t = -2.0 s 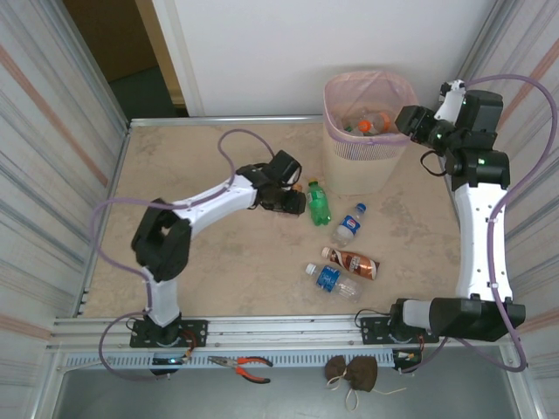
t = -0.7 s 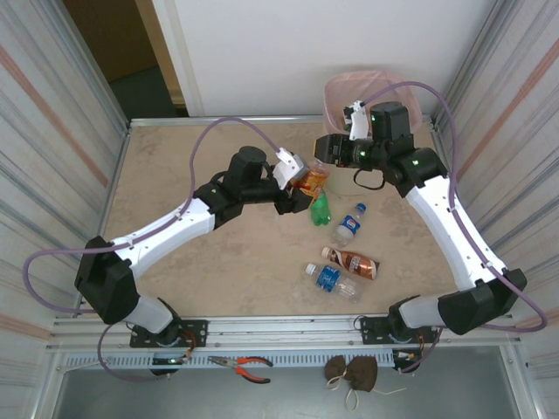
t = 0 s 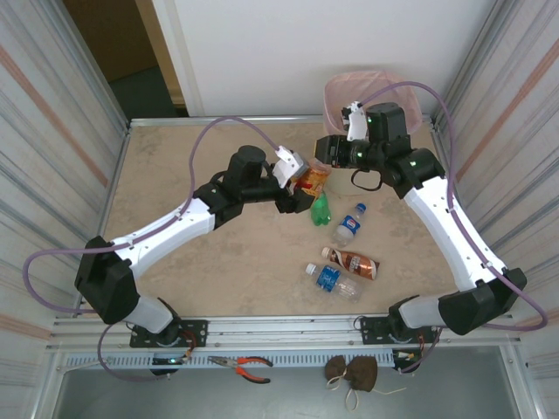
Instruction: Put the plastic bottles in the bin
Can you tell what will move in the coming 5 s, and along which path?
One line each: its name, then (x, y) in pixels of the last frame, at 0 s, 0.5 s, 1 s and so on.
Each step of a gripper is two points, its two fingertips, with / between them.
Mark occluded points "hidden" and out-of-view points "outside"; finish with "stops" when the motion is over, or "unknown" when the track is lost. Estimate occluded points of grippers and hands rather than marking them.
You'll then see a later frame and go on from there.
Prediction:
orange drink bottle with red label: (313, 178) (344, 136) (358, 103) (348, 108) (345, 113) (346, 118) (348, 123) stops
robot's left gripper: (307, 178)/(317, 196) (290, 166)/(304, 186) (286, 169)/(301, 188) (285, 168)/(300, 187) (284, 169)/(299, 188) (283, 169)/(299, 188) (291, 171)/(306, 181) (294, 191)/(315, 191) (298, 203)/(325, 202) (301, 212)/(325, 212) (302, 216)/(321, 216)
robot's right gripper: (316, 148)/(323, 148) (354, 108)/(361, 110) (374, 73)/(382, 73) (350, 89)/(357, 86) (344, 100)/(360, 93) (351, 95)/(363, 91) (360, 105)/(370, 105) (388, 111)/(400, 111) (395, 116)/(408, 116) stops

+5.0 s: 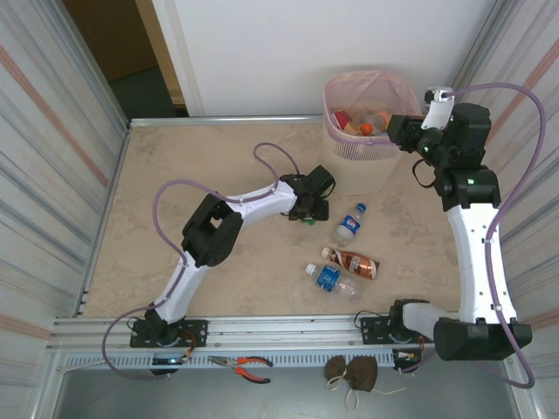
green bottle: (311, 203) (314, 192) (317, 181) (320, 172) (322, 172) (322, 171) (332, 157) (359, 125) (386, 93) (386, 102) (386, 105)
robot's left gripper: (302, 216)/(321, 216) (301, 216)/(318, 217) (291, 203)/(307, 207) (308, 183)/(320, 196) (311, 180)/(323, 195) (311, 180)/(323, 194) (303, 172)/(321, 194) (292, 171)/(311, 193) (286, 166)/(306, 187) stops
robot's right gripper: (393, 117)/(406, 118) (392, 118)/(404, 119) (385, 119)/(396, 121) (352, 131)/(365, 134) (334, 139)/(342, 142) (332, 139)/(339, 141) (347, 121)/(354, 123) (388, 74)/(399, 74) (387, 69)/(397, 64) (383, 87)/(392, 82) (383, 92)/(399, 84)

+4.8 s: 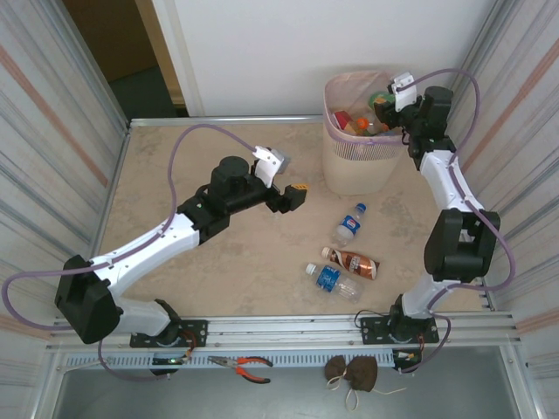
green bottle: (382, 103) (391, 107) stops
clear bottle with blue label and white cap: (335, 282) (335, 282) (335, 282) (335, 282) (335, 282) (335, 282) (335, 282) (335, 282) (331, 279) (317, 250) (329, 193)
robot's left gripper: (287, 168)/(307, 188) (288, 169)/(308, 188) (290, 176)/(307, 194) (291, 181)/(308, 198) (258, 177)/(276, 190) (200, 175)/(220, 178) (192, 187)/(211, 189) stops
robot's right gripper: (378, 99)/(393, 91) (388, 88)/(403, 82) (395, 101)/(407, 101) (385, 143)/(397, 146) (328, 207)/(341, 204) (305, 253)/(317, 242) (304, 274)/(314, 260) (308, 273)/(314, 264) (304, 268)/(309, 261) (293, 234)/(300, 229) (316, 161)/(324, 160)

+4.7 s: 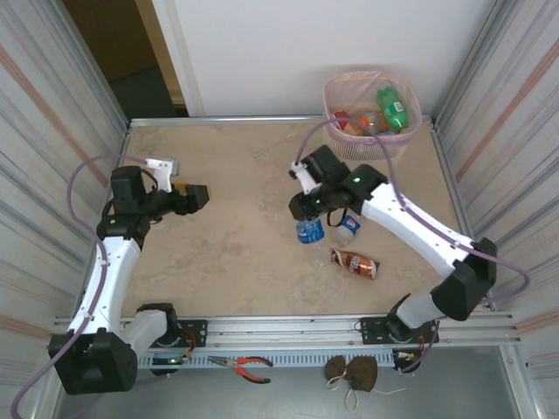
clear bottle with blue label and white cap: (312, 238) (341, 163) (370, 88) (362, 87) (359, 90) (362, 98) (363, 100) stops
robot's right gripper: (295, 210)/(303, 206) (333, 131)/(342, 131) (399, 58)/(406, 62) (394, 59)/(398, 65) (380, 66)/(383, 72) (379, 65)/(387, 76) (382, 48)/(389, 52) (361, 85)/(367, 87) (366, 84)/(373, 86) (373, 112)/(381, 113) (324, 192)/(333, 183)

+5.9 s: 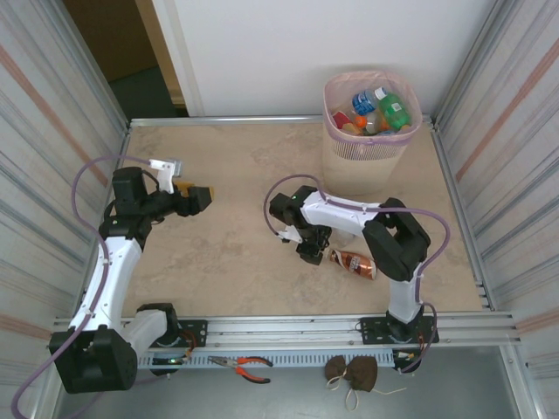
brown coffee bottle: (352, 263) (353, 263) (355, 264) (346, 264) (324, 225) (328, 181) (340, 134) (352, 87) (351, 99) (351, 107) (351, 107)
robot's right gripper: (318, 258)/(323, 244) (324, 265)/(328, 251) (325, 264)/(329, 253) (318, 259)/(321, 251) (300, 204)/(306, 198) (336, 109)/(344, 106) (387, 51)/(396, 53) (370, 63)/(379, 64) (356, 78)/(371, 77) (364, 77)/(379, 76) (362, 109)/(376, 109)

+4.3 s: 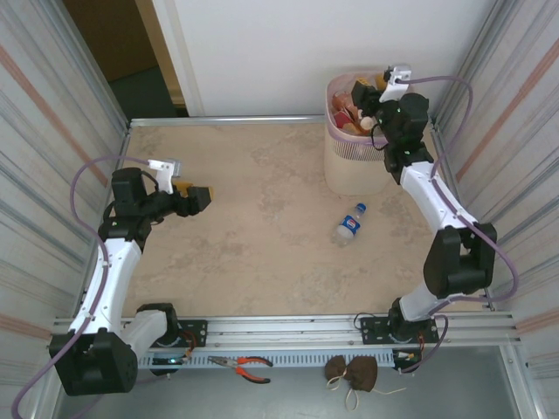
small clear bottle with blue cap: (348, 225) (348, 225) (348, 225) (348, 225) (348, 225) (349, 225) (349, 224) (367, 217) (396, 176) (386, 145) (366, 116)
robot's right gripper: (360, 79)/(377, 77) (363, 90)/(378, 90) (364, 137)/(380, 141) (347, 193)/(371, 205) (342, 209)/(365, 226) (341, 215)/(357, 229) (343, 218)/(356, 229) (359, 212)/(373, 223) (388, 172)/(406, 179) (376, 119)/(395, 117) (355, 92)/(372, 84)

